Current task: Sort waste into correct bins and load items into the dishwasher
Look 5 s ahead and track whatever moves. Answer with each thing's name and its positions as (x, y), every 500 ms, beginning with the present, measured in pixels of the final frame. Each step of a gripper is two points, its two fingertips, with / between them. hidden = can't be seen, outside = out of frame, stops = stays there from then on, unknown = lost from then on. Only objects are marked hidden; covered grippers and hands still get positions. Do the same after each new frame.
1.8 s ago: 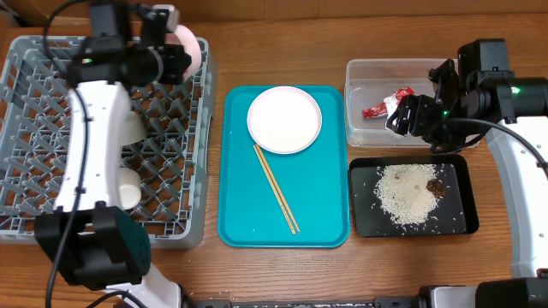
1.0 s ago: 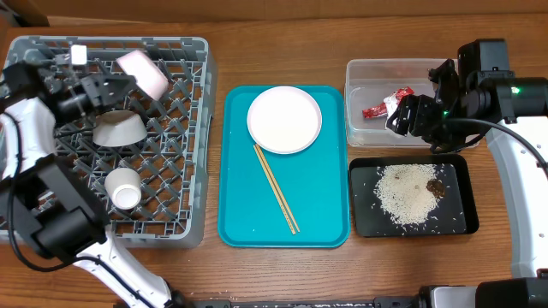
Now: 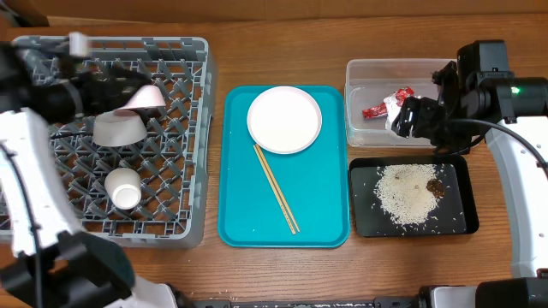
wooden chopstick: (274, 189) (274, 189) (274, 189) (274, 189) (261, 192) (244, 184) hidden hidden hidden hidden hidden
wooden chopstick: (278, 188) (278, 188) (278, 188) (278, 188) (285, 186) (293, 194) (297, 200) (297, 200) (297, 200) (297, 200) (291, 199)
robot's left gripper: (124, 89)/(150, 79) (206, 147)/(247, 136) (239, 183)/(271, 182) (240, 183)/(272, 182) (245, 195)/(267, 196) (242, 194)/(243, 194) (200, 130)/(200, 130) (176, 134)/(191, 134) (246, 144)/(265, 147) (275, 189)/(297, 185) (280, 195)/(294, 190)

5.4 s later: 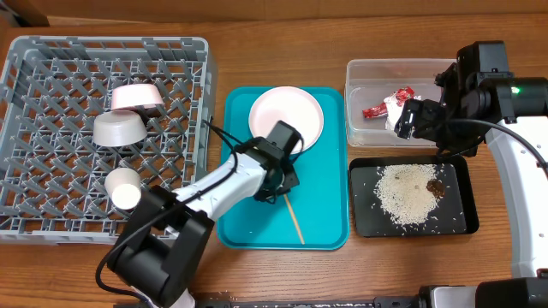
wooden chopstick: (287, 198) (277, 195) (266, 192) (260, 190) (261, 190) (243, 177) (198, 146) hidden hidden hidden hidden
pale pink plate: (286, 120) (286, 120) (286, 120) (286, 120) (288, 120) (292, 121) (292, 121) (292, 121) (292, 121) (286, 121) (262, 111)
robot's left gripper: (280, 188)/(280, 188) (239, 155)/(239, 155) (201, 145)/(210, 144) (246, 176)/(262, 176) (257, 191)/(268, 191) (252, 190)/(252, 190) (196, 123)/(196, 123) (182, 120)/(199, 118) (269, 113)/(290, 121) (289, 152)/(299, 160) (291, 137)/(291, 137)

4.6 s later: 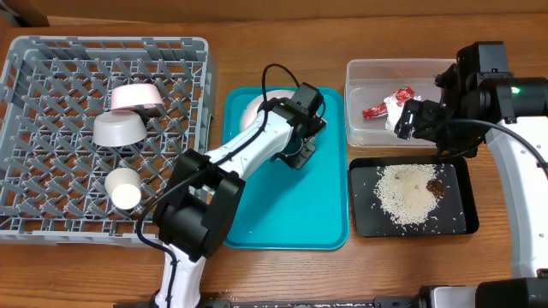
pale pink plate: (277, 122) (259, 109) (204, 67) (196, 91) stops
robot's left gripper: (291, 155)/(295, 158) (290, 121)/(290, 121) (226, 67)/(226, 67) (203, 80)/(210, 76) (168, 85)/(198, 76) (151, 136)/(199, 128) (139, 158)/(189, 149) (137, 204)/(187, 196) (138, 216)/(187, 208) stops
robot's right gripper: (396, 131)/(439, 143) (396, 132)/(439, 143) (396, 132)/(439, 143) (396, 132)/(439, 143) (388, 104)/(430, 113) (376, 111)/(419, 115) (390, 128)/(435, 131) (401, 179)/(449, 181) (401, 179)/(449, 182) (411, 166)/(461, 162) (398, 172)/(444, 166)

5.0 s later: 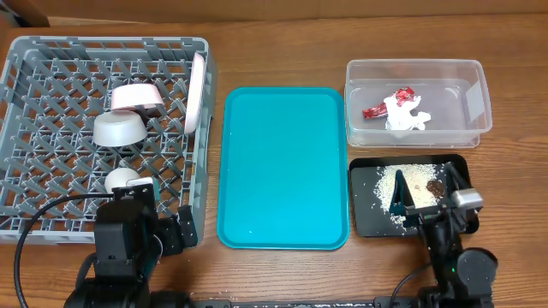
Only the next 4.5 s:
robot's left gripper: (139, 217)/(187, 209) (139, 217)/(187, 209) (139, 217)/(187, 209) (136, 210)/(185, 202) (146, 180)/(192, 176) (154, 183)/(198, 179) stops

